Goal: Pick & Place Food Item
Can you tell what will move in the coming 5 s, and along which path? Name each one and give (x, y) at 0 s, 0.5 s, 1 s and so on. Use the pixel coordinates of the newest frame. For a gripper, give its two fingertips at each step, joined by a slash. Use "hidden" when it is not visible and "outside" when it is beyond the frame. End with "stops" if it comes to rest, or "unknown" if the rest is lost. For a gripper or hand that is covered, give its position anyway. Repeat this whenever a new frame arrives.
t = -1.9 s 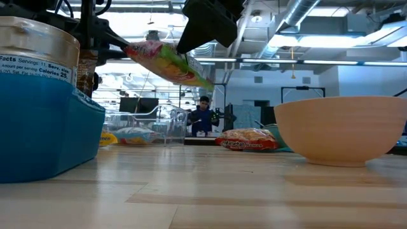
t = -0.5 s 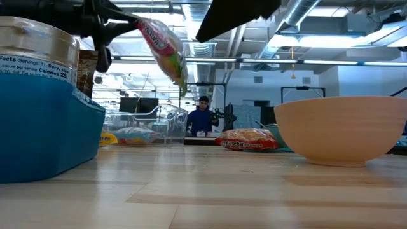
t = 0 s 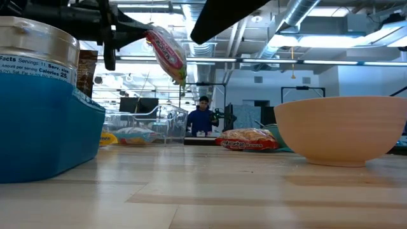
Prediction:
pink and green ramen packet: (168, 55) (168, 59) (168, 60) (168, 61) (158, 68) (148, 79) (139, 94) (129, 104) (123, 113) (120, 117) (118, 120)
robot's left gripper: (151, 30)/(151, 29) (152, 33)/(152, 32) (152, 33)/(152, 31) (152, 37)/(152, 36) (146, 46)/(146, 45) (138, 56)/(139, 56) (136, 69)/(137, 69) (125, 80)/(125, 80) (119, 90)/(119, 91) (117, 92)/(118, 92) (113, 97)/(113, 98)
robot's right gripper: (196, 42)/(197, 42) (160, 24)/(160, 25) (177, 78)/(177, 78) (217, 32)/(217, 32) (240, 44)/(240, 44) (244, 53)/(244, 53) stops

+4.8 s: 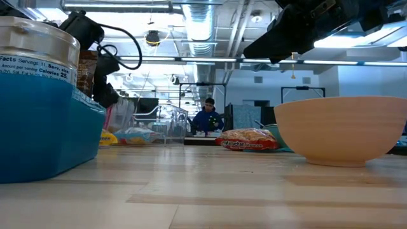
robot's left gripper: (114, 97)/(114, 98) (111, 96)/(112, 98) (110, 96)/(114, 99) (105, 93)/(114, 98) (106, 78)/(117, 81) (123, 69)/(131, 65) (128, 75)/(132, 69) (116, 96)/(118, 94) (125, 75)/(125, 75) (132, 38)/(132, 38) (112, 59)/(112, 59)

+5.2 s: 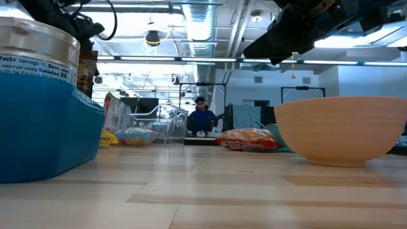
robot's left gripper: (97, 72)/(97, 72) (74, 92)/(74, 92) (71, 104)/(71, 104) (64, 114)/(64, 114) (69, 113)/(74, 112) (72, 114)/(83, 112) (69, 125)/(80, 124) (73, 127)/(83, 126) (75, 127)/(80, 126) (77, 127)/(78, 127) (79, 124)/(79, 124)

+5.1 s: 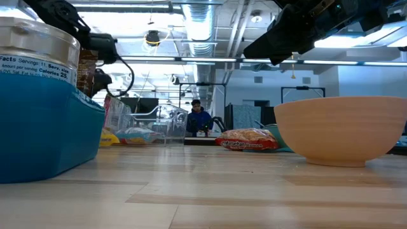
yellow ramen packet: (93, 132) (106, 112) (120, 93) (132, 89) (145, 86) (149, 102) (146, 112) (142, 115) (140, 116) stops
robot's left gripper: (81, 121)/(81, 121) (91, 99)/(91, 99) (117, 73)/(117, 73) (139, 45)/(139, 45) (147, 62)/(147, 62) (149, 84)/(149, 84) (147, 93)/(147, 93) (139, 100)/(139, 100) (136, 101)/(136, 101) (135, 101)/(135, 101) (130, 104)/(134, 103)

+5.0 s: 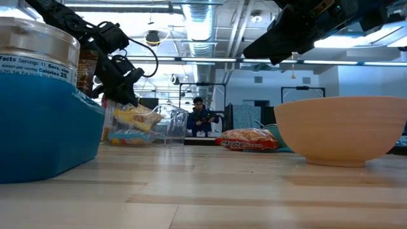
robot's left gripper: (130, 104)/(134, 103) (131, 102)/(139, 99) (135, 82)/(141, 79) (151, 54)/(153, 51) (162, 30)/(162, 29) (161, 10)/(161, 10) (163, 0)/(163, 0) (173, 22)/(173, 22) (176, 35)/(176, 35) stops
robot's right gripper: (245, 54)/(245, 54) (245, 54)/(245, 54) (245, 54)/(245, 54) (245, 54)/(245, 54) (245, 55)/(245, 55) (243, 57)/(243, 57) (242, 55)/(242, 55) (228, 60)/(228, 60) (246, 92)/(246, 92) (263, 107)/(263, 107) (266, 137)/(266, 137)

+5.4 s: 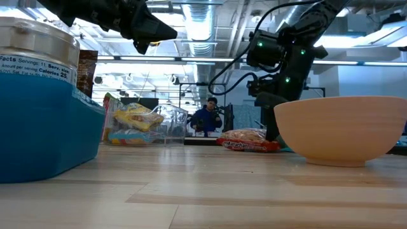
red Maruchan ramen packet: (249, 141) (249, 141) (250, 141) (250, 141) (251, 141) (252, 141) (251, 141) (248, 126) (240, 96) (232, 81) (226, 75)
robot's left gripper: (176, 35)/(176, 35) (176, 35)/(176, 35) (176, 35)/(176, 35) (176, 35)/(176, 35) (176, 35)/(176, 35) (176, 35)/(176, 35) (176, 35)/(176, 35) (176, 35)/(176, 35) (176, 38)/(176, 37) (177, 45)/(177, 45) (190, 54)/(190, 54)
robot's right gripper: (267, 141)/(267, 141) (266, 141)/(269, 140) (262, 131)/(267, 131) (264, 130)/(268, 130) (268, 147)/(274, 144) (269, 149)/(273, 145) (271, 147)/(271, 147) (265, 117)/(265, 117) (257, 79)/(257, 79) (250, 70)/(250, 70) (243, 63)/(243, 63)

